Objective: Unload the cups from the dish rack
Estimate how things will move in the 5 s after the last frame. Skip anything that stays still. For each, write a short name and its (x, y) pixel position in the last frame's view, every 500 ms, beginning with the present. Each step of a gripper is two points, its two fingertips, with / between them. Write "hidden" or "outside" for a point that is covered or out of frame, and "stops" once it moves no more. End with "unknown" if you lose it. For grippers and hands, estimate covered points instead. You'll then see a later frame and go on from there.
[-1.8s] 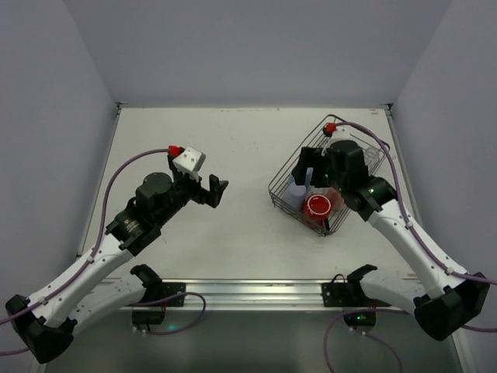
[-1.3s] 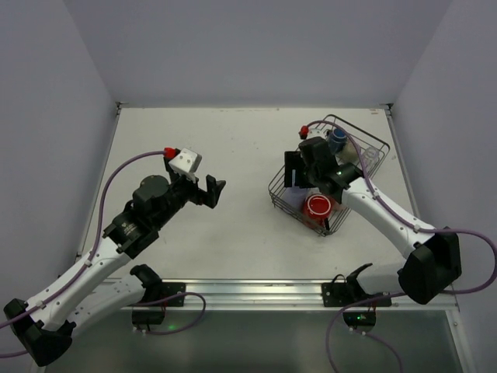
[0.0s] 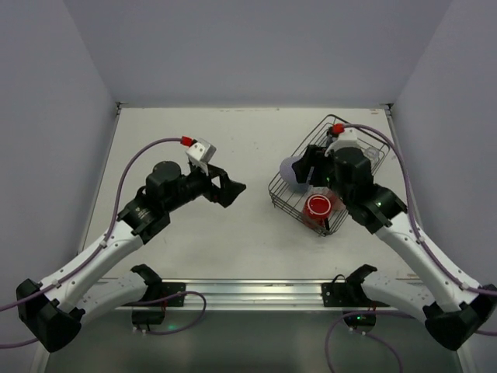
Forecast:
lavender plastic cup: (295, 170) (267, 172) (248, 167) (221, 134) hidden (156, 169) (156, 169) hidden (156, 169) stops
light blue plastic cup: hidden (300, 176) hidden (300, 176) (300, 176) (300, 176) (300, 176) (300, 176) (300, 176) (300, 176) (297, 163)
robot's left gripper: (224, 171)/(245, 185) (253, 175)/(261, 185) (253, 179)/(254, 179) (216, 143)/(217, 143) (174, 170)/(175, 170) (157, 174)/(171, 172) (144, 157)/(171, 152) (196, 161)/(220, 168) (201, 176)/(223, 187) (206, 178)/(226, 190) (227, 177)/(239, 187)
robot's right gripper: (294, 164)/(313, 164) (272, 170)/(281, 166) (264, 176)/(271, 173) (272, 194)/(286, 190) (273, 197)/(291, 190) (273, 198)/(291, 191) (274, 197)/(294, 191) (282, 178)/(303, 177) (295, 162)/(319, 164) (294, 167)/(313, 167) (300, 148)/(319, 150)

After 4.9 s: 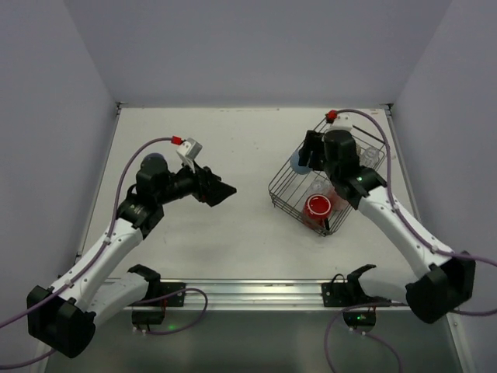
light blue plastic cup: (304, 160) (270, 173) (256, 173) (224, 156) (160, 142) (152, 145) (151, 150) (153, 156) (154, 161) (154, 161) hidden
robot's left gripper: (221, 179)/(235, 189) (244, 178)/(250, 184) (251, 180)/(252, 181) (232, 146)/(233, 146) (166, 148)/(167, 148) (160, 154)/(161, 154) (159, 152)/(159, 152) (161, 161)/(161, 161) (159, 164)/(166, 163) (145, 151)/(172, 148) (210, 159)/(235, 168)
robot's right gripper: (302, 151)/(321, 153) (269, 166)/(280, 167) (261, 169)/(267, 169) (264, 179)/(276, 180) (271, 194)/(287, 192) (272, 196)/(288, 193) (271, 196)/(288, 194) (271, 197)/(287, 194) (271, 197)/(287, 194) (273, 197)/(291, 195) (300, 198)/(324, 201)

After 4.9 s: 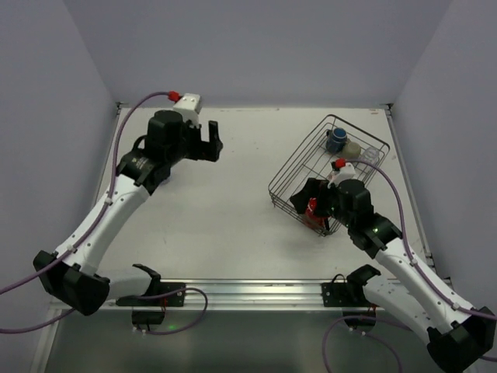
red mug: (317, 211) (317, 211) (317, 211) (315, 200) (294, 187) (277, 184) (264, 183) (256, 179) (234, 149) (212, 162) (201, 166)
robot's left gripper: (191, 140)/(220, 145) (209, 167)/(232, 180) (207, 167)/(231, 181) (215, 171)/(236, 185) (244, 184)/(253, 192) (260, 179)/(264, 185) (262, 182)/(263, 185) (253, 178)/(253, 178) (238, 154)/(238, 154) (224, 161)/(224, 161) (208, 161)/(208, 161)
robot's right gripper: (292, 197)/(314, 198) (306, 201)/(333, 205) (304, 208)/(331, 212) (305, 201)/(330, 204) (291, 182)/(312, 184) (274, 181)/(286, 182) (271, 183)/(277, 185) (268, 179)/(273, 179) (276, 174)/(284, 175) (290, 184)/(307, 184) (293, 194)/(312, 194)

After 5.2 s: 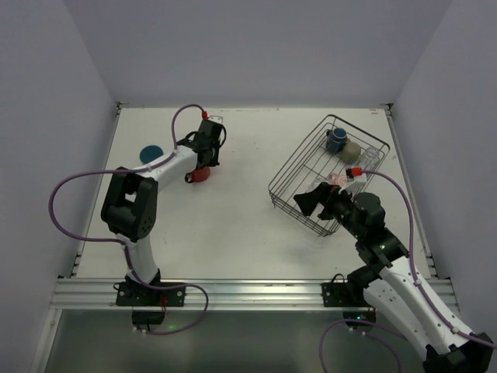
pink mug: (339, 192) (339, 192) (339, 192) (339, 192) (339, 189) (341, 173) (305, 177) (286, 180) (280, 180) (270, 183) (253, 173)
robot's left gripper: (207, 160)/(210, 161) (201, 148)/(220, 149) (210, 151)/(230, 161) (208, 174)/(227, 186) (207, 174)/(226, 186) (219, 177)/(234, 188) (264, 192)/(270, 201) (277, 193)/(282, 201) (280, 190)/(281, 192) (269, 200)/(269, 201) (256, 170)/(258, 171)
robot's right gripper: (296, 195)/(315, 196) (306, 190)/(330, 194) (328, 181)/(355, 190) (333, 178)/(358, 187) (330, 183)/(352, 190) (335, 167)/(358, 176) (299, 175)/(313, 178) (287, 182)/(294, 185) (285, 175)/(288, 178) (284, 179)/(290, 181) (290, 181)/(300, 183)

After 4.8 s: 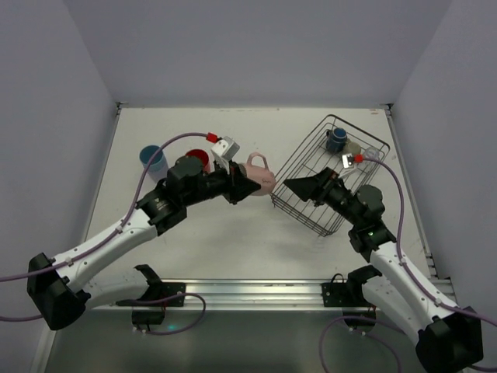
pink mug: (258, 178) (243, 161) (229, 156) stops
clear glass tumbler: hidden (315, 188) (315, 188) (315, 188) (315, 188) (315, 188) (300, 176) (276, 182) (266, 181) (234, 175) (196, 195)
robot's left gripper: (258, 184)/(260, 185) (251, 165)/(253, 166) (238, 161)/(240, 162) (230, 155)/(244, 160) (233, 140)/(254, 147) (238, 161)/(255, 169) (252, 189)/(260, 196) (261, 183)/(266, 189) (266, 185)/(267, 186) (244, 178)/(244, 178) (200, 199)/(200, 199)
robot's right gripper: (286, 180)/(295, 183) (297, 183)/(312, 185) (300, 186)/(317, 188) (304, 186)/(326, 192) (307, 182)/(329, 188) (311, 182)/(324, 185) (299, 173)/(308, 175) (278, 181)/(281, 182) (271, 182)/(272, 182) (271, 188)/(277, 188) (284, 192)/(300, 190)

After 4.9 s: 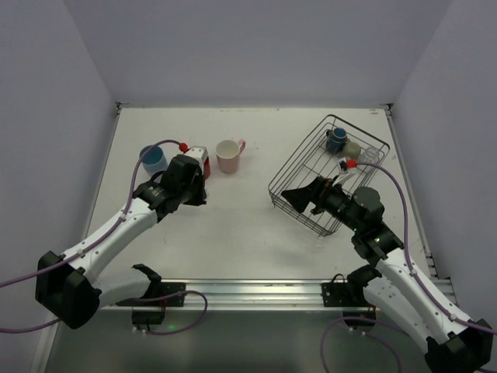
clear glass tumbler: (199, 194) (179, 202) (173, 204) (173, 204) (173, 204) hidden hidden hidden hidden (173, 204) hidden
dark blue mug: (336, 140) (336, 140) (336, 140) (336, 140) (336, 140) (336, 140) (336, 140) (336, 141) (333, 134) (315, 150) (284, 169)
robot's left gripper: (204, 195)/(204, 196) (182, 205)/(182, 205) (167, 202)/(186, 202) (174, 158)/(199, 160) (197, 178)/(217, 190) (203, 182)/(223, 197) (202, 182)/(222, 197) (201, 181)/(222, 196) (205, 182)/(225, 196) (230, 176)/(244, 187) (258, 183)/(266, 187)
robot's right gripper: (283, 191)/(298, 189) (285, 197)/(302, 195) (286, 198)/(304, 196) (297, 178)/(316, 181) (330, 137)/(347, 145) (333, 127)/(351, 136) (329, 131)/(348, 139) (331, 132)/(346, 138) (332, 124)/(349, 131) (318, 146)/(330, 153) (284, 170)/(290, 173)

